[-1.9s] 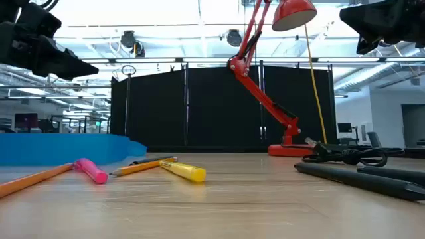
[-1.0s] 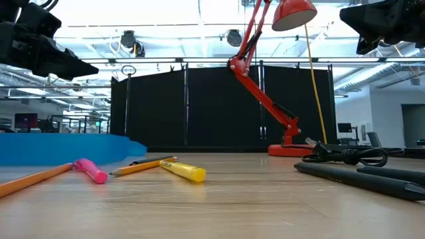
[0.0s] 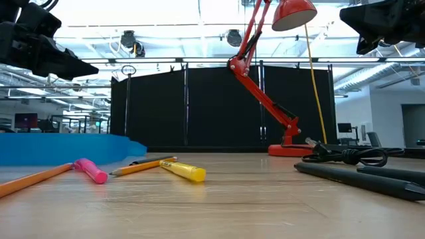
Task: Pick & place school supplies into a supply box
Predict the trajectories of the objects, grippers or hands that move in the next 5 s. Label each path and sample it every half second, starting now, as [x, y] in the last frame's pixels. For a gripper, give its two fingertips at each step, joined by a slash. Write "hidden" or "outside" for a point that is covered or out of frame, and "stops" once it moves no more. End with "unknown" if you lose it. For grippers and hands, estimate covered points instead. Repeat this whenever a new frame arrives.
robot's left gripper: [96, 69]/[89, 66] [96, 69]/[89, 66] [96, 69]/[89, 66] [96, 69]/[89, 66] [97, 67]/[90, 64] [100, 45]/[93, 41] [98, 38]/[90, 28] [98, 40]/[91, 29] [97, 52]/[90, 41] [97, 56]/[90, 45] [97, 57]/[89, 46]
robot's right gripper: [331, 17]/[331, 17] [331, 17]/[331, 17] [331, 17]/[331, 17] [331, 16]/[331, 17] [331, 16]/[331, 17] outside/[339, 0] [319, 17]/[319, 18] outside outside [265, 42]/[271, 67] [302, 89]/[316, 110]

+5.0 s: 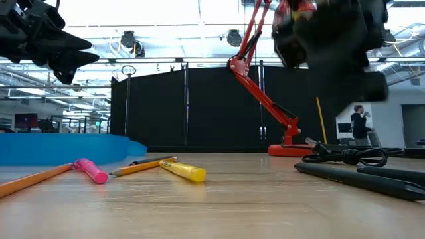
black pen: [359, 181] [350, 181] [341, 182] [335, 182] [333, 182] [321, 185] [328, 180] [326, 178] [309, 172] [297, 165] [244, 131]
robot's left gripper: [97, 57]/[89, 46] [96, 59]/[89, 48] [96, 60]/[89, 49] [98, 68]/[91, 58] stops
robot's right gripper: [302, 89]/[316, 110] [302, 122]/[319, 140] [301, 141]/[318, 154] [281, 141]/[299, 152] [282, 155]/[300, 165] [301, 185]/[311, 190] [328, 194]/[329, 194] [321, 189]/[321, 189] [288, 159]/[288, 159] [276, 146]/[277, 147] [228, 109]/[228, 109]

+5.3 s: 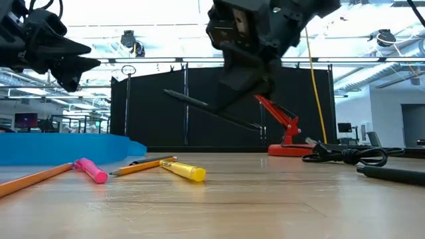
black pen: [212, 110] [222, 153] [218, 156] [218, 156] [218, 156] hidden hidden hidden hidden [218, 156] [218, 156]
yellow highlighter: [183, 171] [186, 170] [186, 170] [186, 170] [186, 170] [186, 170] [186, 170] [188, 170] [190, 169] [162, 135] [139, 103]
orange wooden pencil: [143, 167] [179, 166] stops
dark grey pen: [151, 161] [172, 161] stops
robot's left gripper: [97, 59]/[88, 48] [93, 46]/[81, 33] [93, 46]/[81, 33] [94, 47]/[81, 34] [93, 51]/[81, 38] [94, 55]/[83, 43] [94, 55]/[84, 43] [94, 56]/[83, 43] [94, 56]/[83, 43] [94, 56]/[83, 43] [95, 50]/[83, 37]
robot's right gripper: [200, 95]/[200, 96] [183, 85]/[183, 85] [192, 62]/[190, 69] [198, 105]/[188, 111] [196, 119]/[187, 122] [195, 139]/[187, 140] [193, 159]/[186, 161] [195, 166]/[194, 166] [178, 150]/[177, 150] [149, 114]/[149, 115] [128, 86]/[128, 87]

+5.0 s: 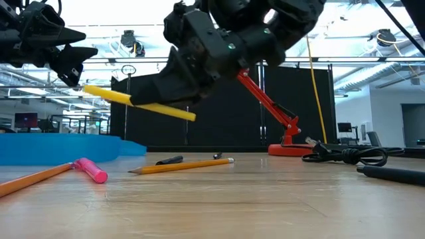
yellow highlighter: [139, 103] [107, 95] [75, 90] [52, 100] [60, 114] hidden hidden hidden hidden hidden hidden
robot's left gripper: [95, 50]/[83, 37] [94, 40]/[82, 27] [89, 30]/[75, 15] [89, 31]/[74, 15] [89, 33]/[75, 18] [89, 32]/[75, 17] [90, 27]/[75, 10] [98, 46]/[87, 32] [104, 56]/[94, 43] [104, 58]/[95, 45] [106, 59]/[98, 47]
robot's right gripper: [128, 86]/[128, 87] [91, 78]/[92, 79] [66, 78]/[67, 79] [49, 90]/[50, 91] [55, 97]/[59, 100] [44, 97]/[47, 99] [37, 82]/[38, 83] [128, 104]/[128, 104] [205, 16]/[205, 16] [241, 38]/[241, 38] [268, 34]/[268, 34]

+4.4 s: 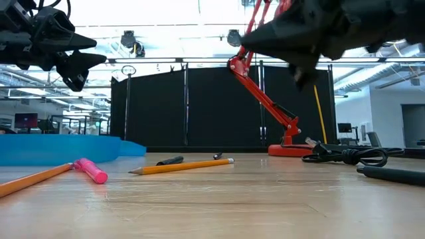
black pen: [400, 176] [400, 176] [400, 176] [400, 176] [400, 176] [400, 176] [398, 177] [393, 178] [377, 178] [353, 173] [301, 155]
robot's left gripper: [104, 57]/[95, 44] [106, 59]/[97, 47] [106, 58]/[97, 47] [106, 58]/[97, 48] [105, 58]/[95, 47] [104, 59]/[95, 48] [104, 61]/[95, 49] [104, 61]/[94, 50] [104, 62]/[94, 51] [103, 63]/[94, 52] [103, 66]/[94, 54]
robot's right gripper: [233, 33]/[233, 33] [265, 44]/[265, 44] [282, 12]/[282, 12] [370, 108]/[370, 108] [357, 121]/[371, 127] [361, 141]/[376, 146] [363, 170]/[378, 174] [368, 193]/[379, 193] [334, 182]/[336, 183] [284, 151]/[286, 151] [238, 135]/[240, 135]

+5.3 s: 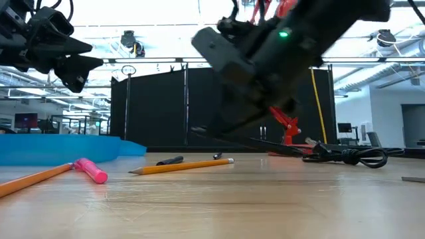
black pen: [248, 141] [185, 113] [162, 98] [142, 78] [122, 57] [123, 54] [123, 50] [123, 55] stops
robot's left gripper: [100, 60]/[89, 48] [97, 49]/[84, 35] [70, 6]/outside outside [78, 8]/outside [100, 36]/[88, 22] [106, 44]/[96, 32] [110, 40]/[100, 27] [111, 38]/[100, 26] [108, 28]/[106, 26] [107, 32]/[105, 29]
robot's right gripper: [199, 120]/[201, 120] [153, 92]/[154, 92] [135, 75]/[136, 75] [117, 74]/[118, 75] [103, 28]/[104, 29] [106, 28]/[107, 29] [106, 23]/[107, 24] [106, 27]/[107, 28] [107, 28]/[108, 29] [107, 27]/[108, 28] [105, 32]/[110, 39]

